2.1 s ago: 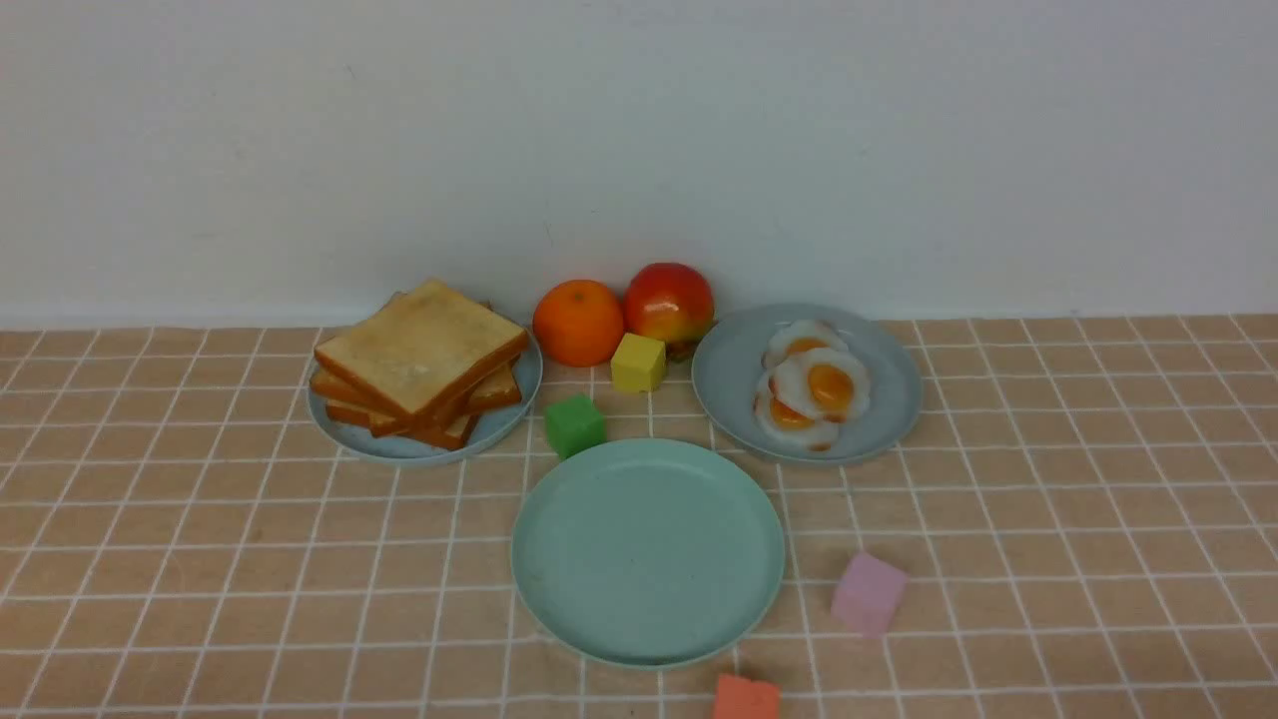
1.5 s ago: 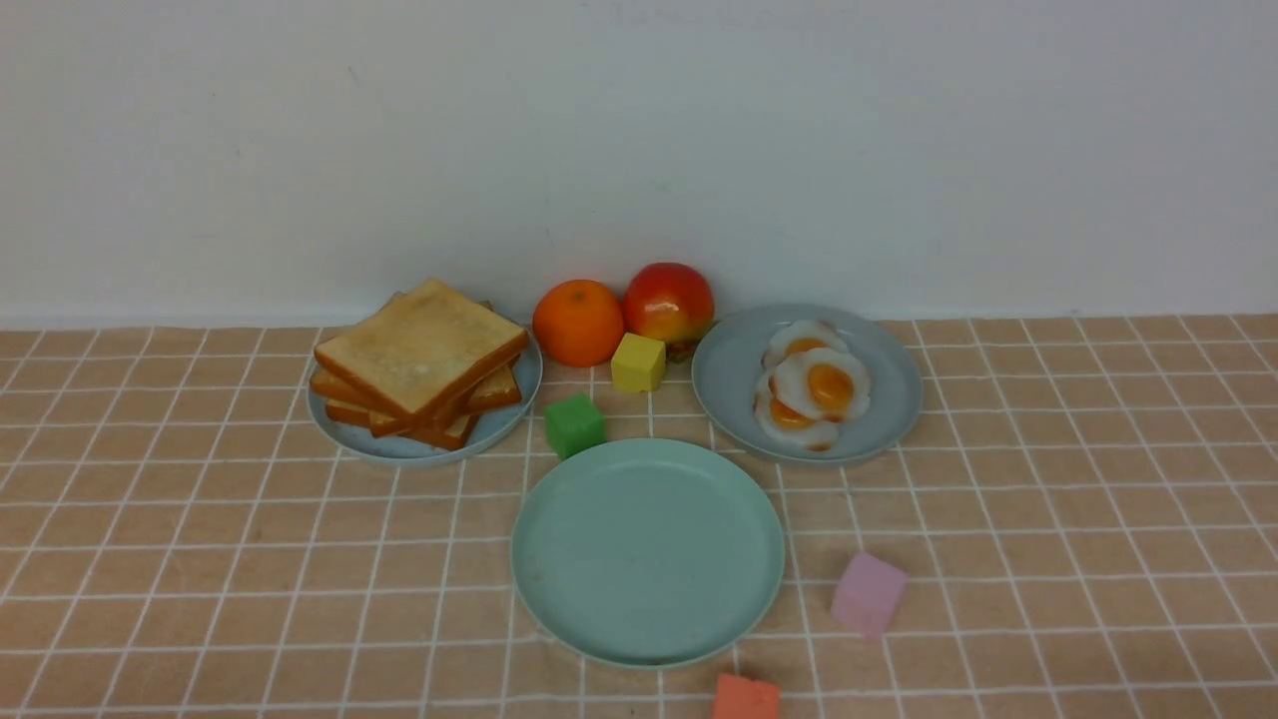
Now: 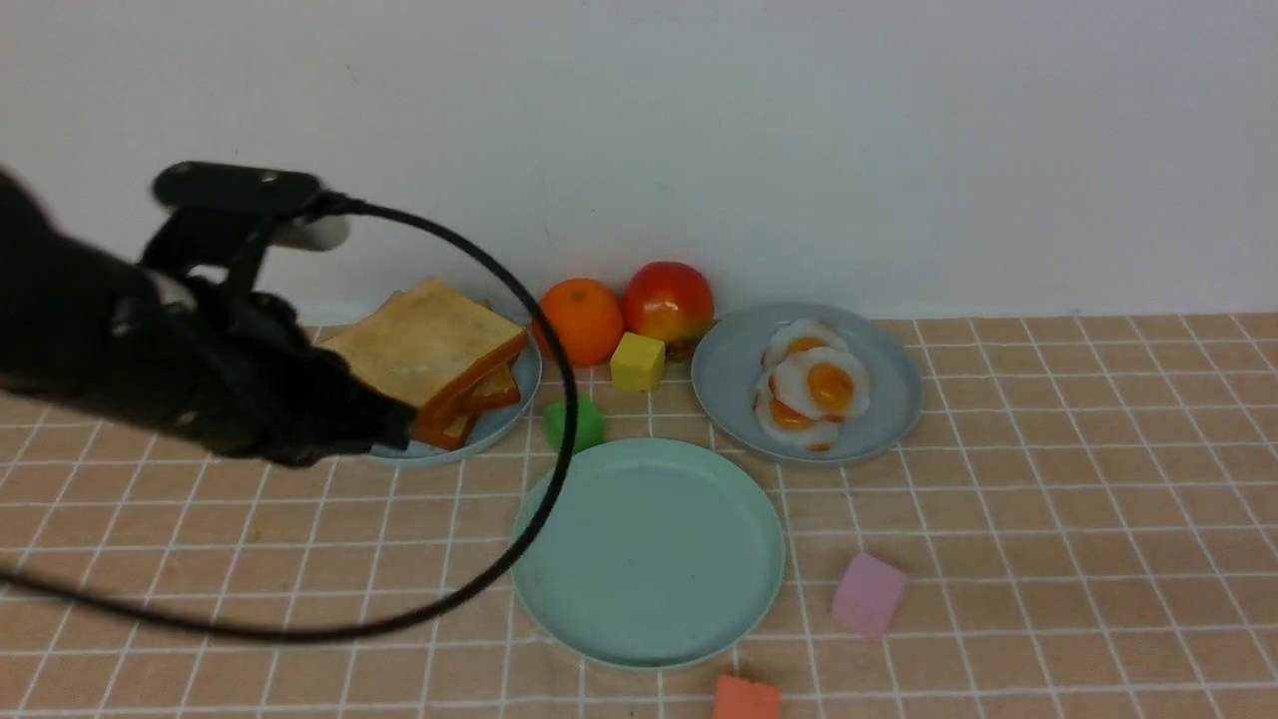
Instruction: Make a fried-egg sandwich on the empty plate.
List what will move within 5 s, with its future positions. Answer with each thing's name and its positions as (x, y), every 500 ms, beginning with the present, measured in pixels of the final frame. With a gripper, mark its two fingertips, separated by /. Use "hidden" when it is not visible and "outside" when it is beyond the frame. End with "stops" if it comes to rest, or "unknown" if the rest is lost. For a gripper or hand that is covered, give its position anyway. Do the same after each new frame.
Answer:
toast slice: (419, 352) (419, 352) (419, 352) (419, 352) (421, 349) (506, 414) (636, 530) (643, 552) stops
robot's left gripper: (358, 440)/(358, 440) (386, 353)/(430, 380) (406, 352)/(446, 385) (414, 360)/(452, 393) (426, 380)/(436, 389) (528, 356)/(536, 362) (642, 558)/(648, 567) (626, 564)/(652, 615) (578, 438)/(595, 448) (308, 575)/(308, 575) (305, 604)/(305, 604)
robot's right gripper: outside outside outside outside outside outside outside outside (1128, 502)/(1194, 512) (877, 377)/(925, 388) (836, 345)/(890, 350)

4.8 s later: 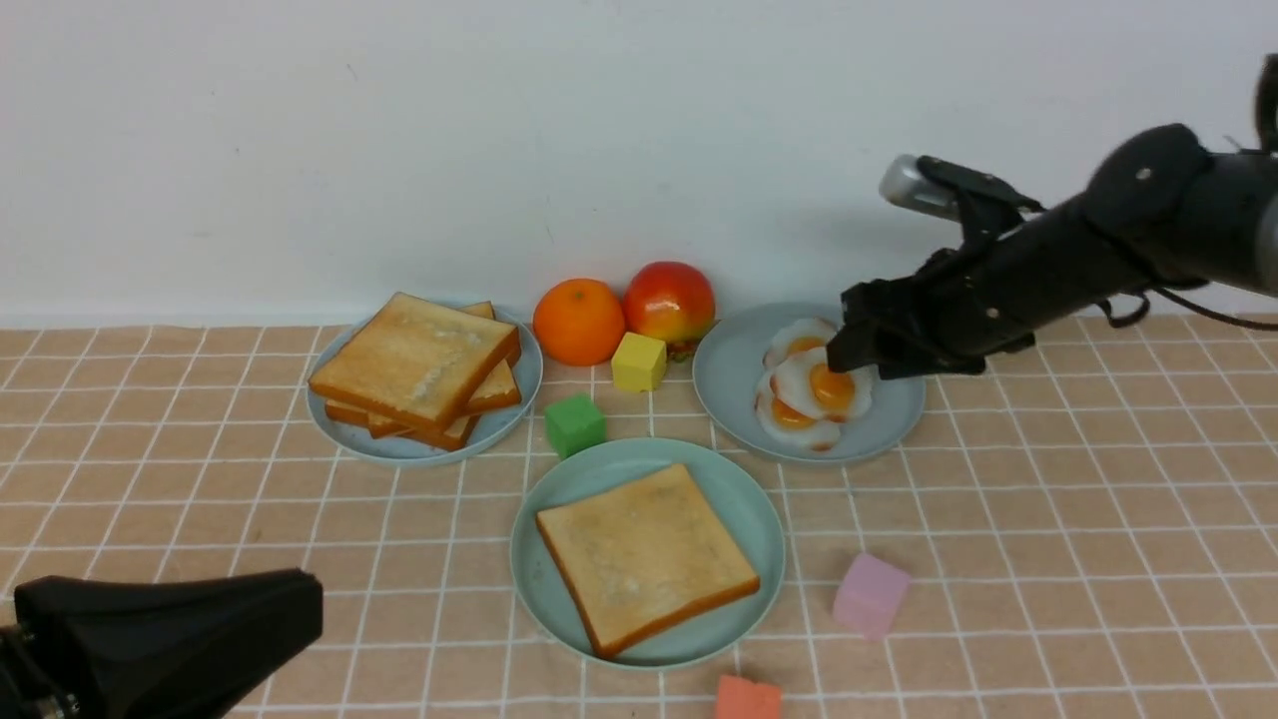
fried egg: (823, 383) (823, 383) (823, 383) (823, 383) (822, 383) (811, 383) (813, 374) (812, 364) (703, 449) (630, 532) (641, 557)
robot's left gripper: (305, 603)/(305, 603) (305, 605)/(305, 605) (309, 606)/(309, 606) (312, 607)/(312, 607) (313, 603)/(313, 603) (313, 603)/(313, 603) (312, 601)/(312, 601) (287, 609)/(287, 609) (278, 624)/(278, 624) (277, 626)/(277, 626) (287, 664)/(288, 664)
robot's right gripper: (835, 357)/(881, 364) (839, 363)/(901, 375) (820, 365)/(879, 382) (821, 361)/(879, 380) (817, 351)/(873, 372) (820, 361)/(853, 373) (843, 342)/(854, 347) (852, 282)/(861, 285) (673, 439)/(682, 443) (655, 477)/(671, 487) (786, 412)/(834, 426)

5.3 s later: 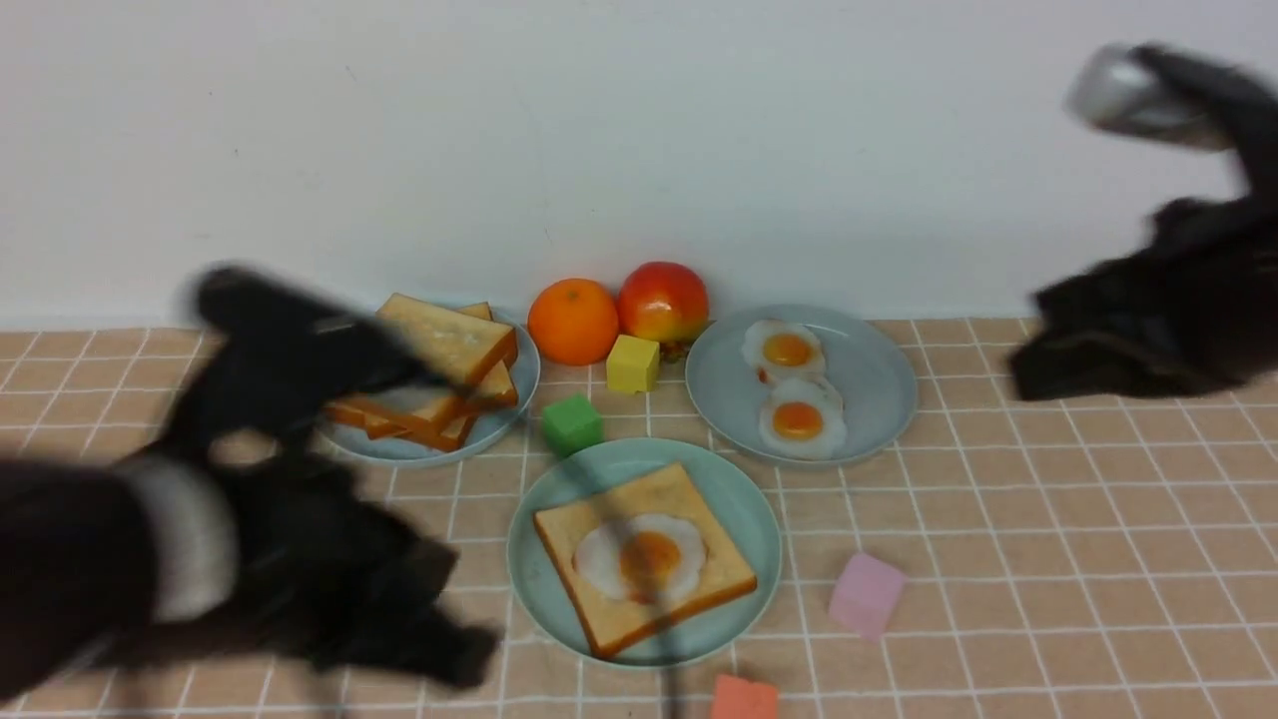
toast slice: (413, 364) (413, 364) (413, 364) (411, 363) (400, 347) (444, 375) (529, 438) (613, 500) (647, 525) stops
robot's left gripper: (422, 567)/(423, 567) (448, 377)/(448, 377) (398, 354)/(454, 386) (404, 392)/(453, 439) (411, 396)/(426, 409) (513, 393)/(530, 411) (623, 544)/(630, 568) (629, 566)/(635, 589) (619, 546)/(643, 613) (597, 518)/(634, 571) (371, 569)/(371, 569)
robot's right gripper: (1013, 378)/(1019, 378) outside outside outside outside outside outside outside outside outside outside

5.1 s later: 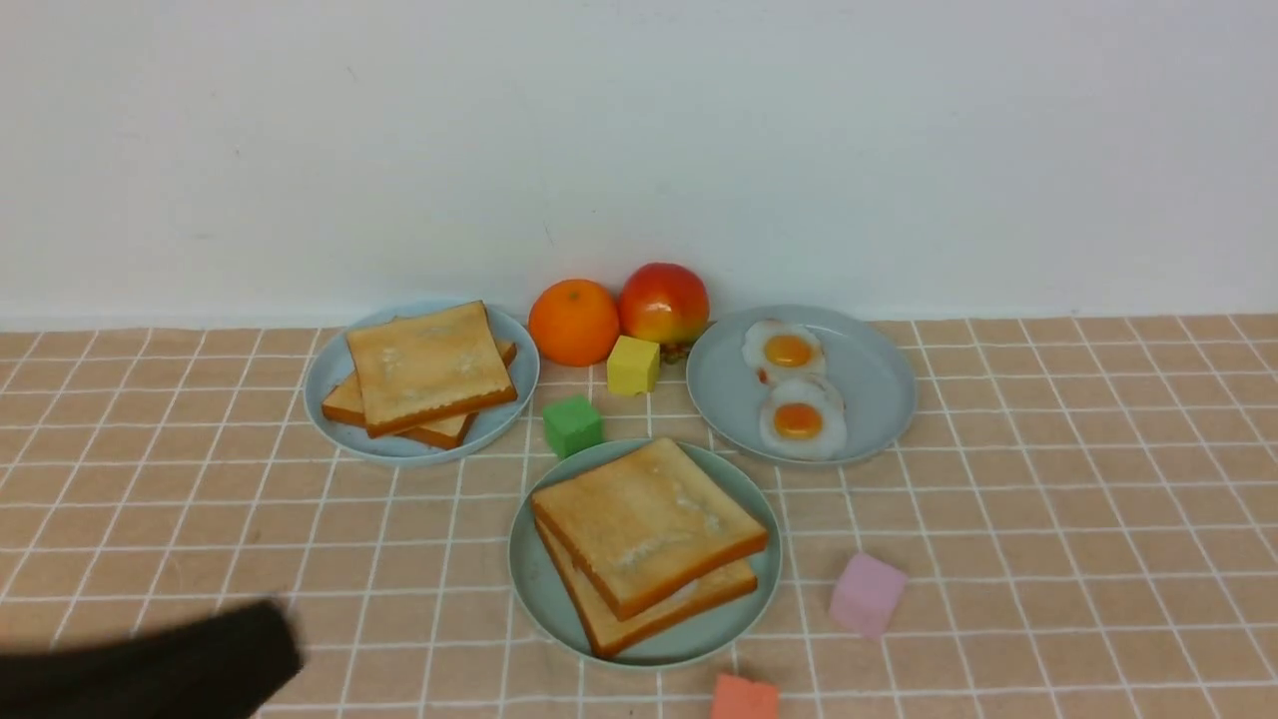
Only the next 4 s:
robot's left gripper: (303, 620)/(303, 620) outside outside outside outside (149, 667)/(149, 667) outside stops

